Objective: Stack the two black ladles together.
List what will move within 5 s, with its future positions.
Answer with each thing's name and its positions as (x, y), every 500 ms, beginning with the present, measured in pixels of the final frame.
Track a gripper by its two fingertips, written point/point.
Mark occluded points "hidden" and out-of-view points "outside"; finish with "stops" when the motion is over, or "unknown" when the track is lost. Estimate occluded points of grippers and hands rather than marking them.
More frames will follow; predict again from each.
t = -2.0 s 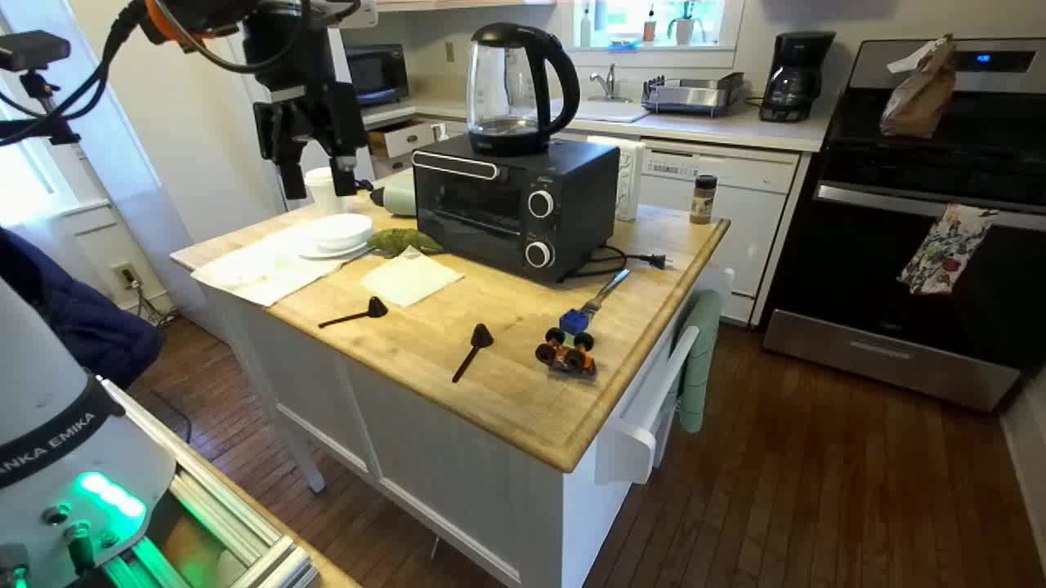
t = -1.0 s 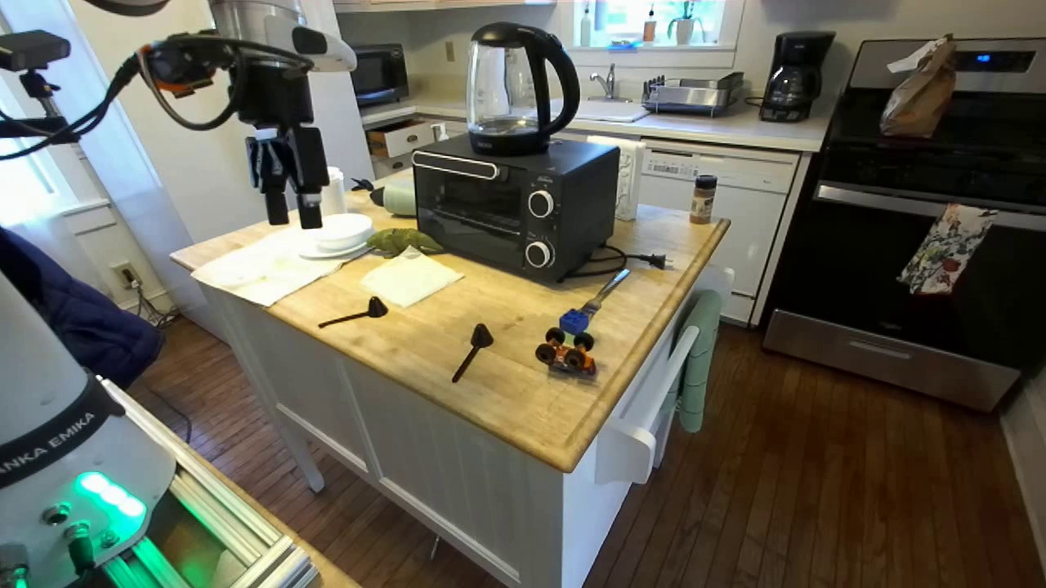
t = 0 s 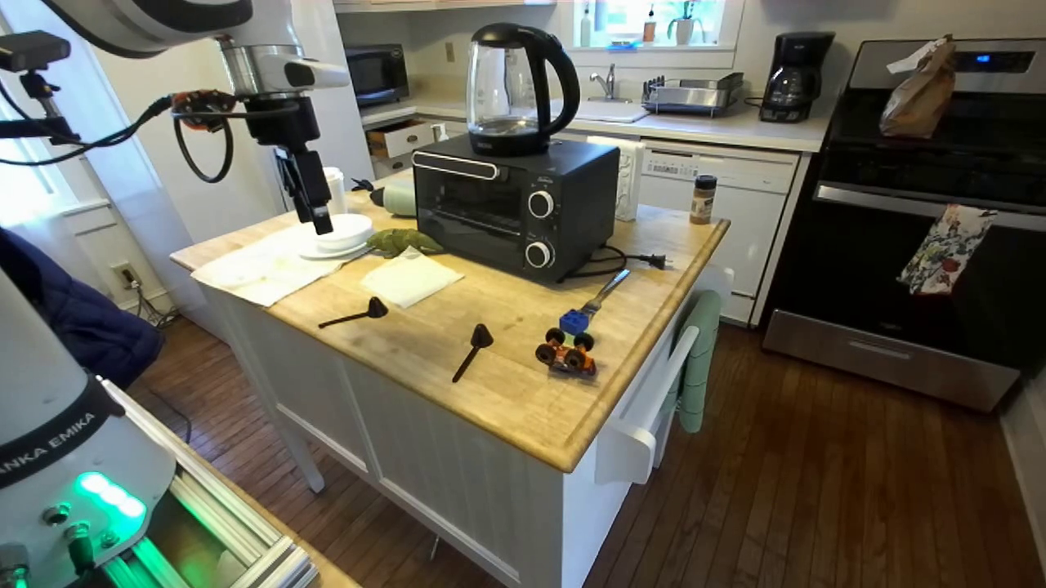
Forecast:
gripper: (323, 232)/(309, 220) (324, 258)/(315, 236) (326, 298)/(320, 275) (340, 324)/(339, 294) (344, 329)/(344, 310) (346, 315)/(346, 312) (346, 314)/(346, 313) (352, 317)/(350, 300) (365, 305)/(360, 274) (367, 317)/(359, 289) (367, 328)/(361, 307)

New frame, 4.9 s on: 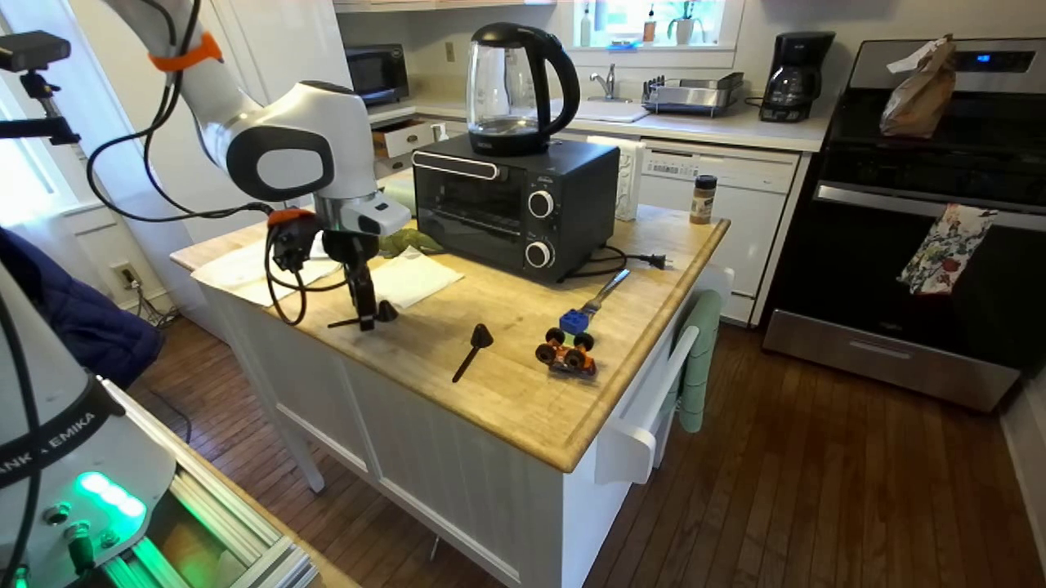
black ladle: (366, 315) (367, 316) (367, 318) (374, 316) (395, 310) (415, 303) (424, 311) (434, 323) (452, 332) (464, 338) (462, 343)
gripper: (367, 327)/(361, 303) (370, 325)/(366, 313) (371, 323)/(368, 315) (372, 321)/(371, 318) (401, 319)/(400, 317) (425, 303)/(423, 300) (426, 311)/(424, 308) (439, 322)/(436, 319) (455, 331)/(451, 328) (472, 334)/(467, 332) (468, 340)/(464, 338)

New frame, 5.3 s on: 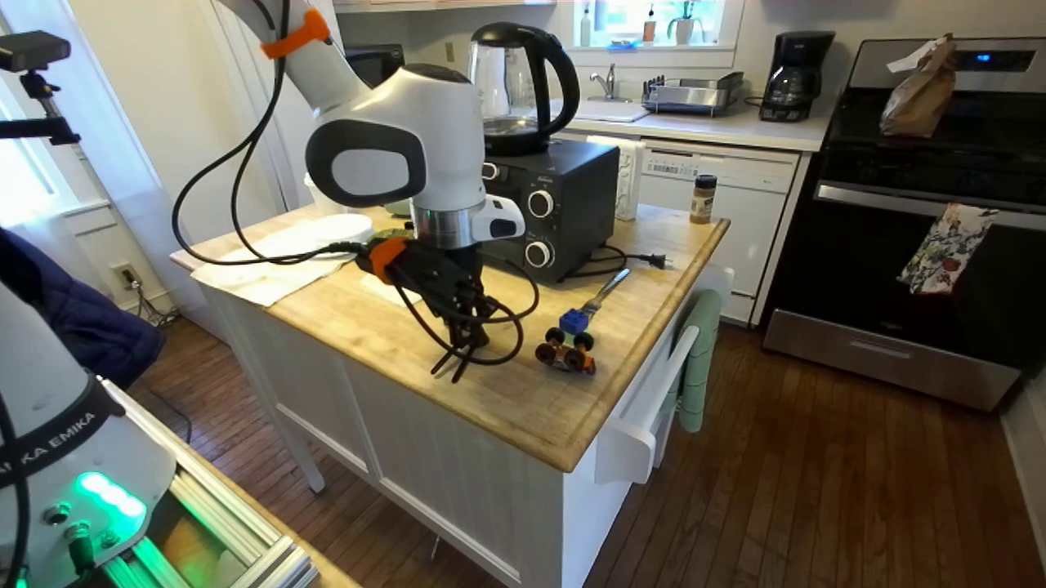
black ladle: (458, 346) (449, 345) (441, 343) (439, 335) (444, 329) (449, 327) (454, 328) (454, 331) stops
black ladle: (472, 351) (465, 349) (459, 347) stops

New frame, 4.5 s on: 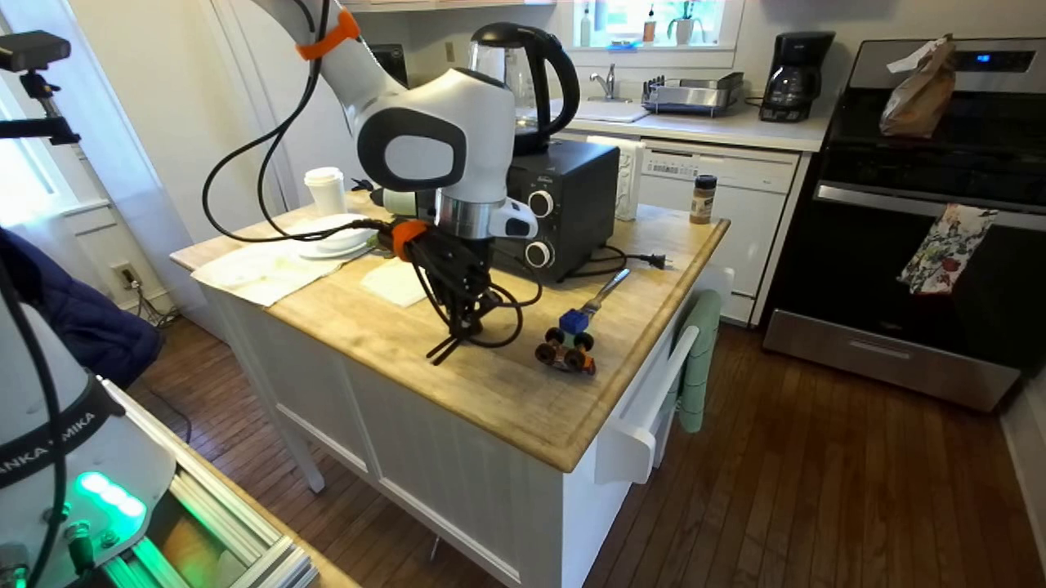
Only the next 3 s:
gripper: (459, 335)/(456, 332) (461, 337)/(457, 335) (461, 339)/(456, 337) (460, 340)/(456, 338) (472, 343)/(449, 331) (504, 307)/(457, 287) (492, 266)/(445, 245)

